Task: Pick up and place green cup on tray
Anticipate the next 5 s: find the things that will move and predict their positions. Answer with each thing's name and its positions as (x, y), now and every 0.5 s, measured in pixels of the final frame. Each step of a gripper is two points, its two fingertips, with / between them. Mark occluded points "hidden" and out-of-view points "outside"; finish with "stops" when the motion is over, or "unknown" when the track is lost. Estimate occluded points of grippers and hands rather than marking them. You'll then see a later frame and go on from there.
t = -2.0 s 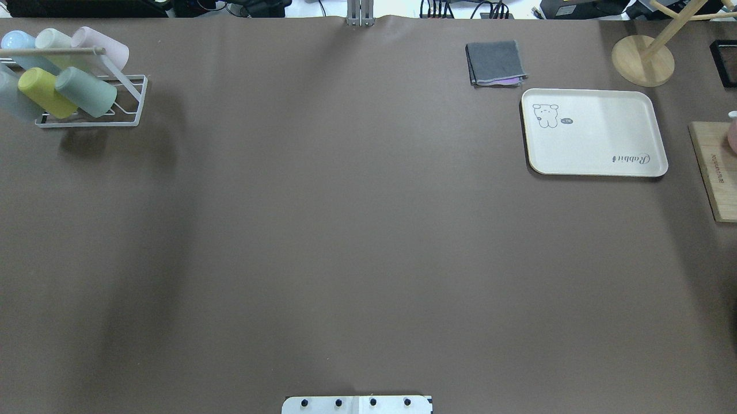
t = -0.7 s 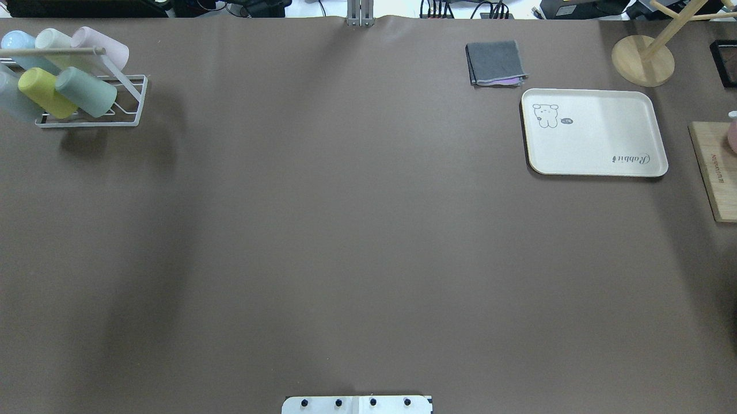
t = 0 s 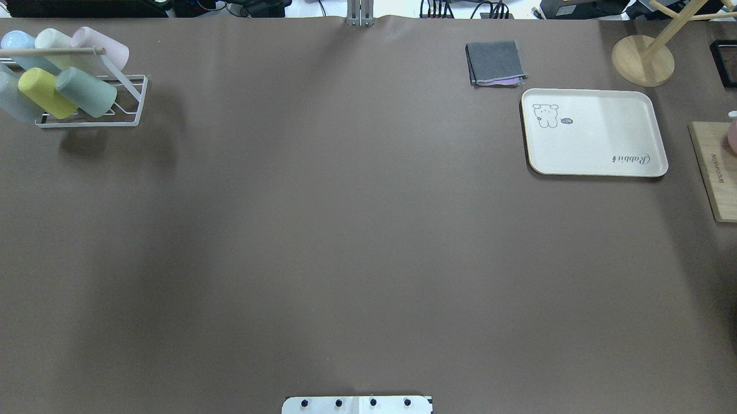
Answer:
robot's left gripper: outside outside (25, 39)/(35, 94) (108, 91)/(86, 130) (100, 124)/(73, 157) (101, 133)/(76, 163) (115, 121)/(88, 148) (121, 120)/(93, 145) (110, 114)/(84, 138) (111, 99)/(84, 123) (112, 94)/(85, 118)
robot's right gripper: outside outside (735, 150)/outside (687, 136)/(725, 141) (670, 144)/(709, 147) (663, 141)/(699, 143) (649, 140)/(684, 142) (646, 145)/(679, 147) (647, 149)/(676, 150) (651, 151)/(668, 151) (655, 152)/(665, 152)

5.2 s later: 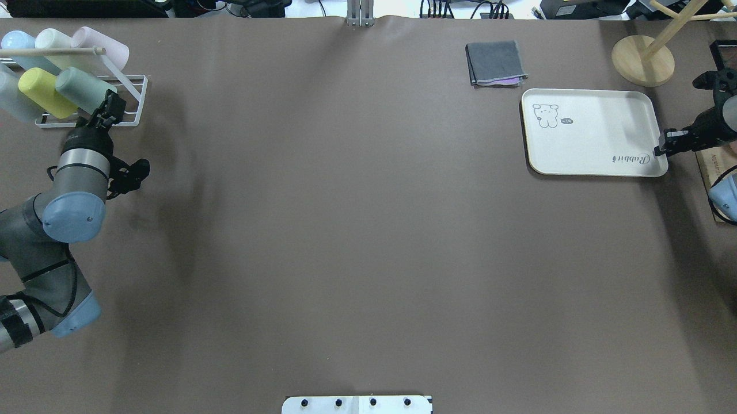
green cup: (85, 91) (85, 91) (85, 91) (85, 91) (86, 90) (86, 90) (86, 88) (86, 87) (85, 81) (79, 74) (67, 67)
white rabbit tray: (594, 132) (594, 132) (593, 130) (595, 120) (603, 102) (573, 85) (510, 91) (433, 107) (380, 148) (365, 178) (368, 183)
robot's left gripper: (112, 93)/(85, 117) (113, 90)/(86, 114) (112, 88)/(86, 113) (115, 85)/(89, 109) (117, 84)/(91, 108) (115, 84)/(91, 106) (113, 83)/(90, 104) (113, 81)/(90, 102) (114, 78)/(91, 98) (108, 70)/(83, 88) (97, 62)/(71, 80)
robot's right gripper: (656, 153)/(666, 154) (658, 155)/(665, 155) (660, 150)/(662, 150) (671, 137)/(672, 137) (681, 122)/(683, 122) (652, 112)/(654, 112) (586, 123)/(587, 123) (504, 139)/(506, 140) (444, 183)/(446, 184) (436, 198)/(438, 198) (439, 200)/(441, 200)

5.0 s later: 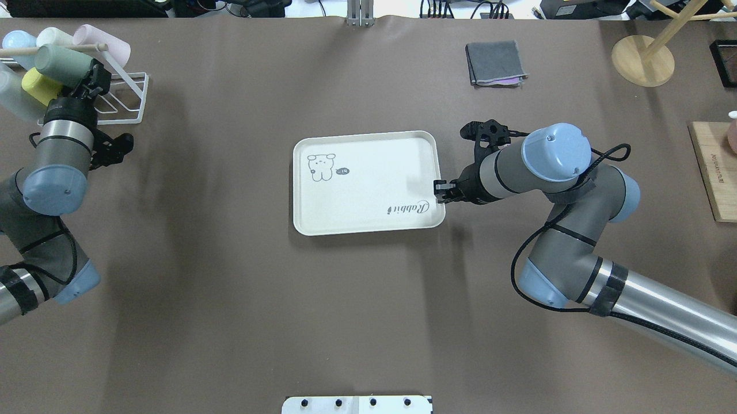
green cup: (67, 67) (54, 55) (44, 45) (45, 31) (94, 63) (164, 72) (272, 115) (329, 137) (362, 149) (363, 156) (360, 163)
robot's left gripper: (96, 61)/(71, 80) (86, 53)/(59, 71) (79, 45)/(52, 64) (80, 32)/(56, 52) (117, 52)/(110, 82) (172, 56)/(183, 94) (274, 97)/(288, 132) (326, 121)/(346, 151) (357, 132)/(379, 159) (362, 149)/(387, 171) (351, 151)/(377, 171)
robot's right gripper: (439, 200)/(441, 200) (438, 199)/(440, 199) (438, 199)/(440, 199) (439, 199)/(441, 199) (438, 199)/(439, 199) (428, 200)/(446, 201) (428, 185)/(464, 188) (460, 163)/(496, 169) (504, 159)/(545, 162) (608, 154)/(653, 140) (712, 156)/outside

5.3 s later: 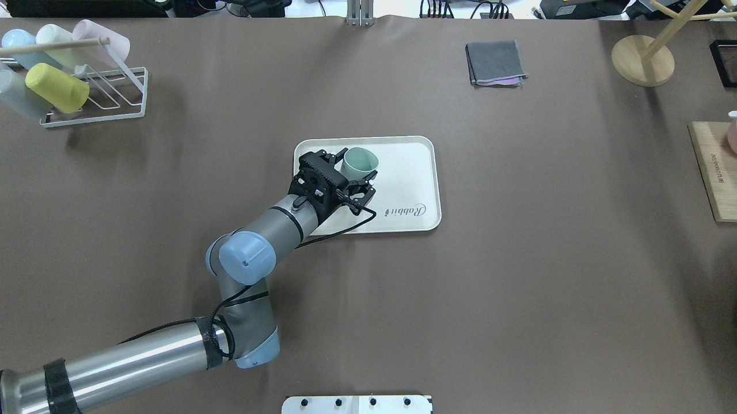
robot's left gripper: (348, 153)/(374, 173) (348, 155)/(375, 176) (349, 155)/(376, 177) (349, 154)/(377, 177) (345, 154)/(377, 179) (347, 139)/(383, 164) (288, 84)/(328, 107) (132, 10)/(175, 28) outside outside outside

